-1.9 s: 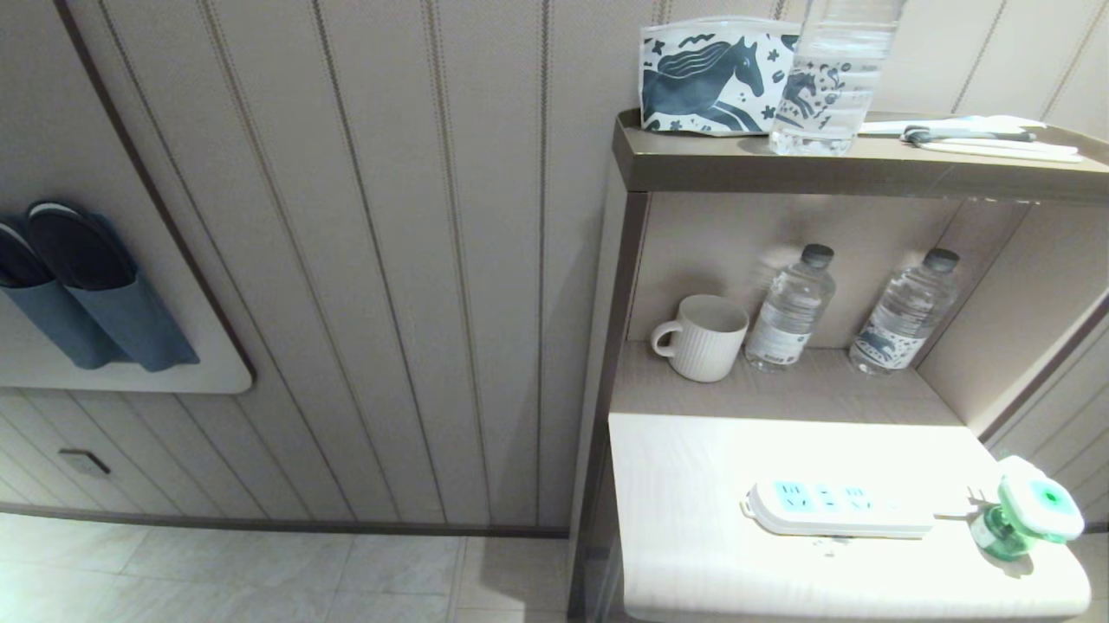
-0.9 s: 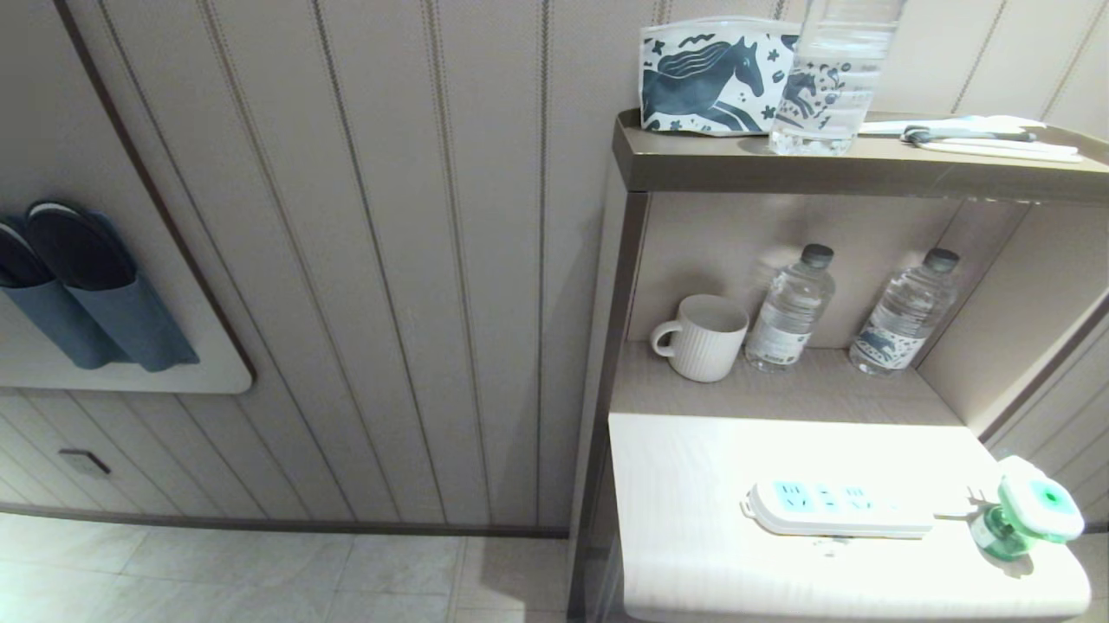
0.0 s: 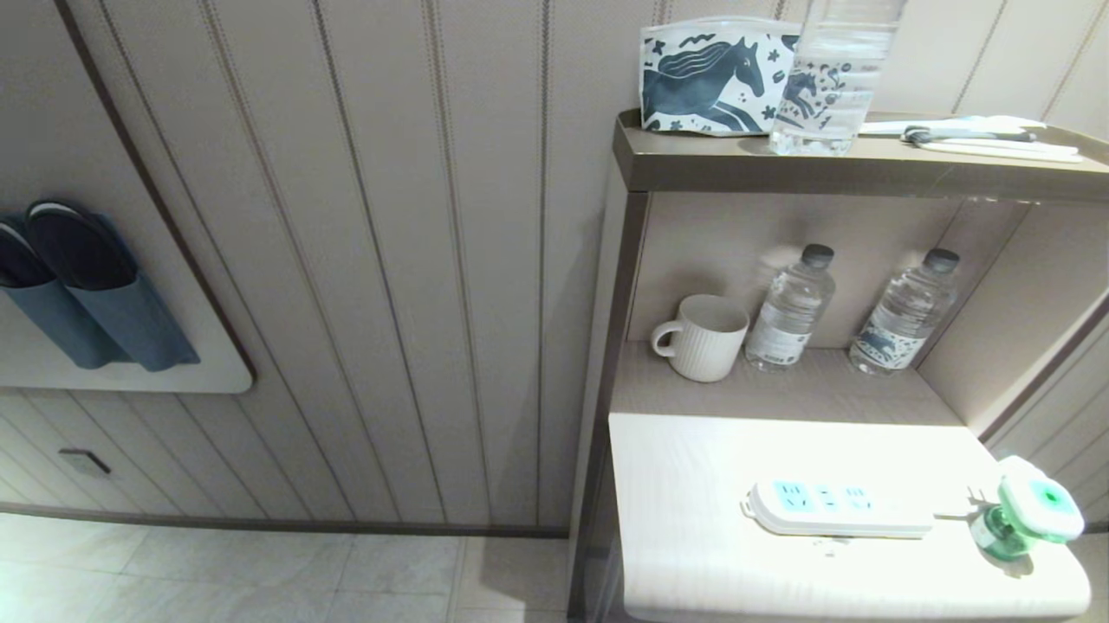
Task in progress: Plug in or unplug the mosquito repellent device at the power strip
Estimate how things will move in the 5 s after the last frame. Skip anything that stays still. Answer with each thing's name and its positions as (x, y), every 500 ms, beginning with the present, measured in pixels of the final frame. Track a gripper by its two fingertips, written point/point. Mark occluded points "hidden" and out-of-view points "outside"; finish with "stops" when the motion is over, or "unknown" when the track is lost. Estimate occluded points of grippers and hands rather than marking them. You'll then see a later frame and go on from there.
robot's right gripper: outside outside outside outside outside (1055, 448)/outside (1009, 459)/outside (981, 478)/(1095, 513) (966, 491)/(1080, 525) (962, 490)/(1077, 523) (986, 502)/(1049, 520)

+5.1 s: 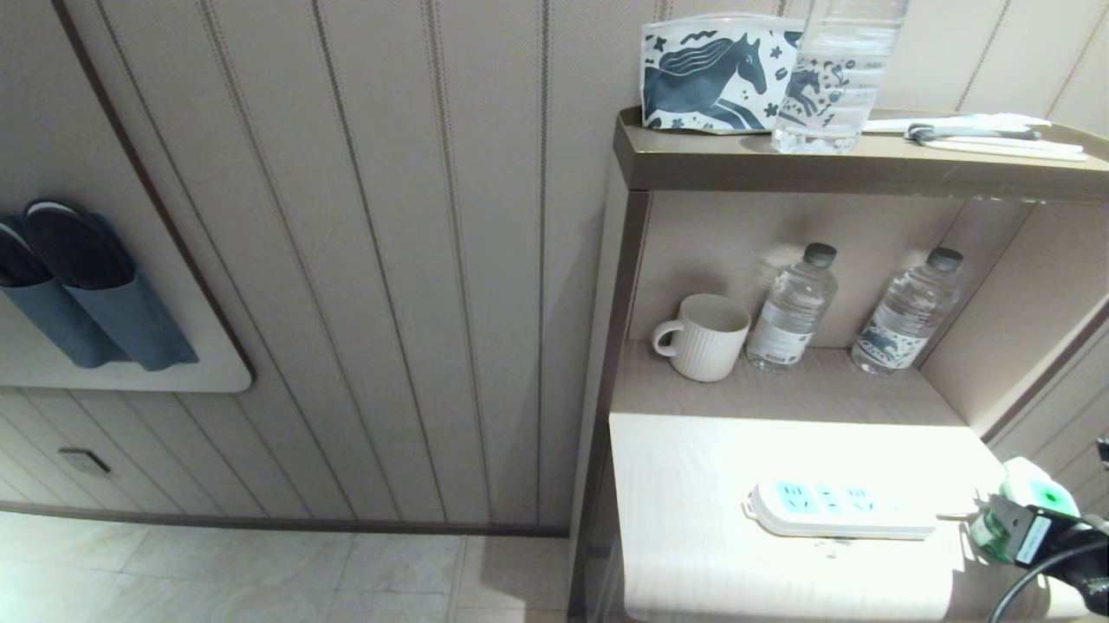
green and white mosquito repellent device: (1024, 510) (1025, 509) (1026, 507) (1022, 507) (1019, 507) (1019, 508) (1019, 509) (1025, 503) (1032, 497) (1055, 480) (1088, 448)
robot's right gripper: (987, 503)/(1047, 520) (992, 500)/(1051, 517) (990, 499)/(1048, 516) (986, 499)/(1043, 515) (982, 499)/(1042, 516) (968, 494)/(1061, 520) (975, 483)/(1084, 512) (993, 466)/outside (1011, 458)/outside (1014, 456)/outside (1026, 448)/outside

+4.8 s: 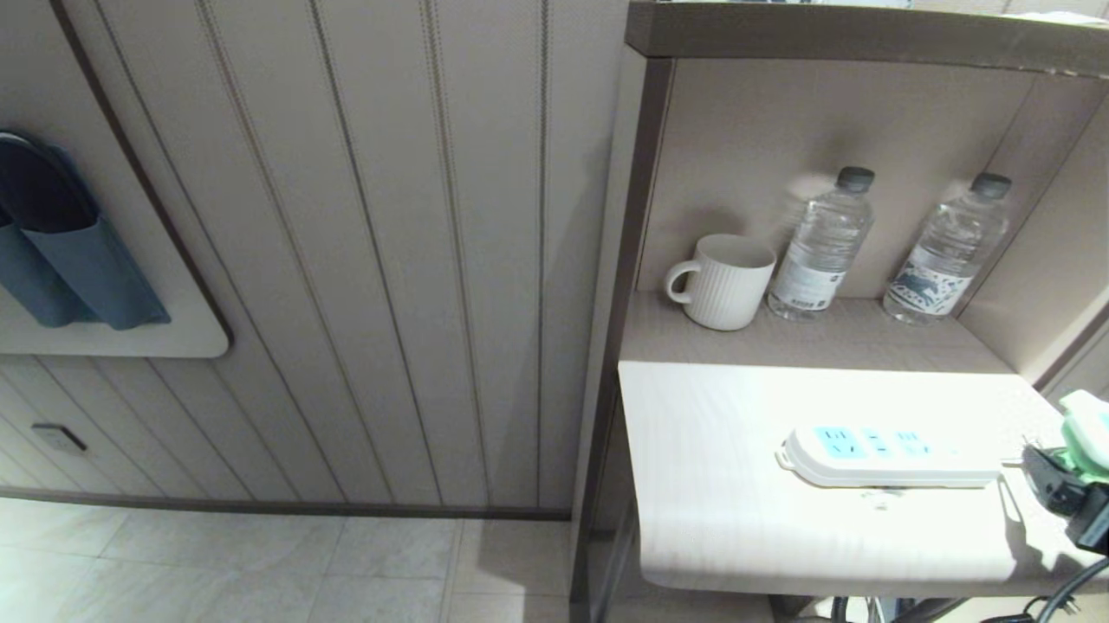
robot's right gripper: (1020, 452)/outside (1029, 448)/outside (1033, 440)/outside (1034, 428)/outside (1027, 420)/outside (1021, 418)/outside (1018, 419)/outside (1016, 412)/outside (1010, 412)/outside (1032, 414)/outside (1040, 415)/(1107, 424)

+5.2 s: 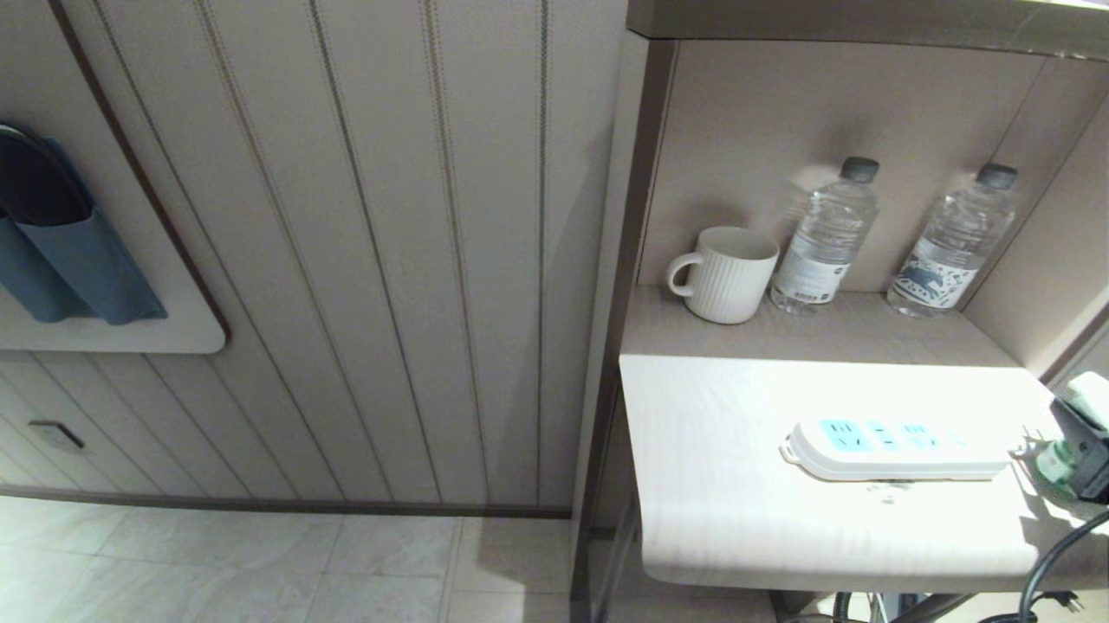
green and white mosquito repellent device: (1092, 434) hidden hidden hidden (1100, 422) (1080, 398) (1067, 409) (1054, 420) (1022, 436) (1039, 426) (1053, 423)
robot's right gripper: (1048, 406)/outside (1087, 383)/outside outside outside (1092, 425)/outside (1043, 429)/(1084, 404) (1029, 440)/(1053, 402) (1011, 449)/(1027, 407) (968, 471)/(973, 422) (976, 457)/(989, 414) (997, 448)/(1020, 412)

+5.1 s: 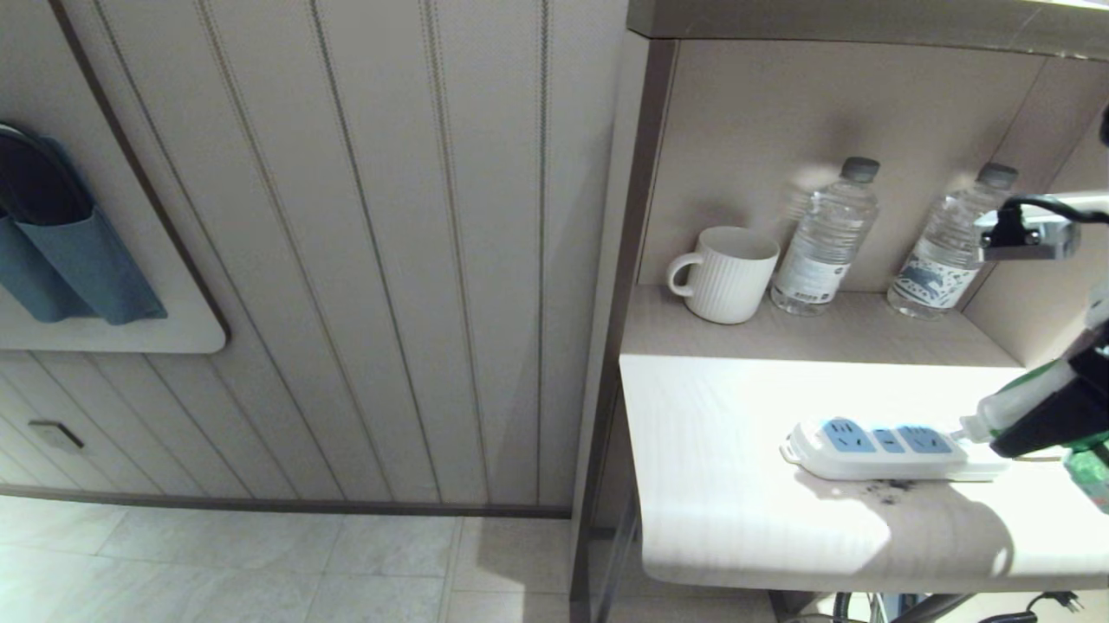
green and white mosquito repellent device: (1055, 422) (1039, 438) (996, 452) (935, 460) (906, 468) (887, 477) (885, 478) (885, 478) (876, 470) (891, 469) (920, 474)
robot's right gripper: (998, 450)/(1021, 414) (989, 460)/(1011, 424) (936, 467)/(958, 435) (865, 479)/(889, 451) (852, 487)/(874, 456) (834, 497)/(857, 467) (835, 495)/(860, 468) (834, 495)/(862, 469) (831, 489)/(860, 465) (828, 482)/(858, 458) (857, 486)/(890, 460)

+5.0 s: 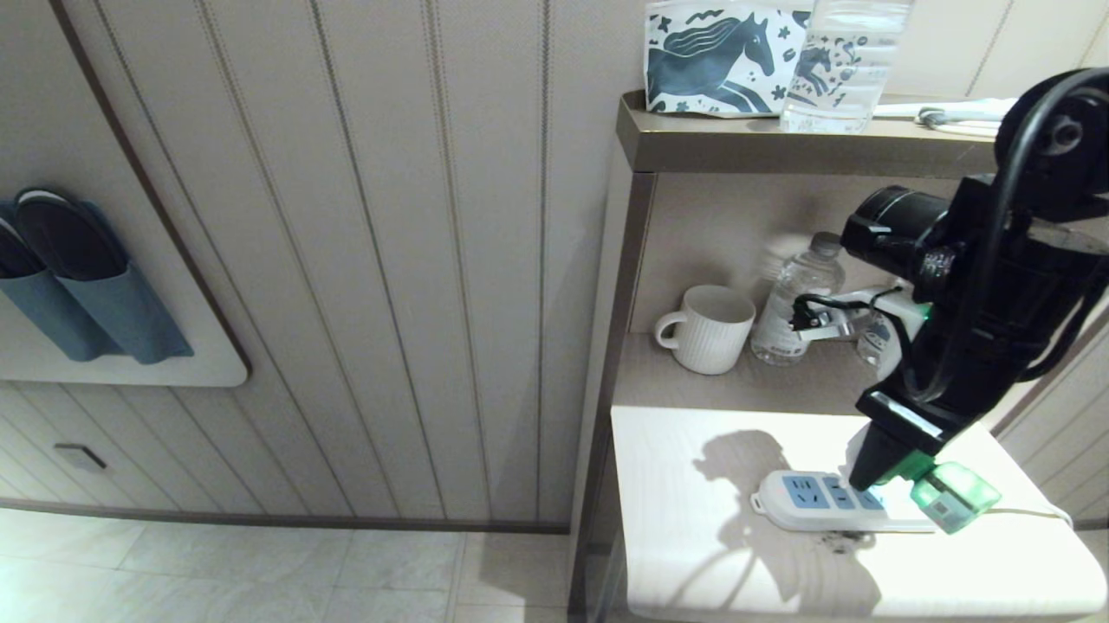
green and white mosquito repellent device: (920, 474) (930, 477) (885, 464) (876, 461) (874, 463) (872, 470) (854, 467) (851, 467) (846, 468) (837, 467) (834, 462)
robot's right gripper: (857, 486)/(890, 460) (871, 491)/(912, 471) (824, 473)/(867, 461) (817, 467)/(858, 455) (816, 472)/(854, 458) (814, 481)/(851, 466) (800, 474)/(836, 460) (794, 474)/(830, 459) (784, 481)/(819, 468) (769, 487)/(803, 475) (766, 482)/(800, 469)

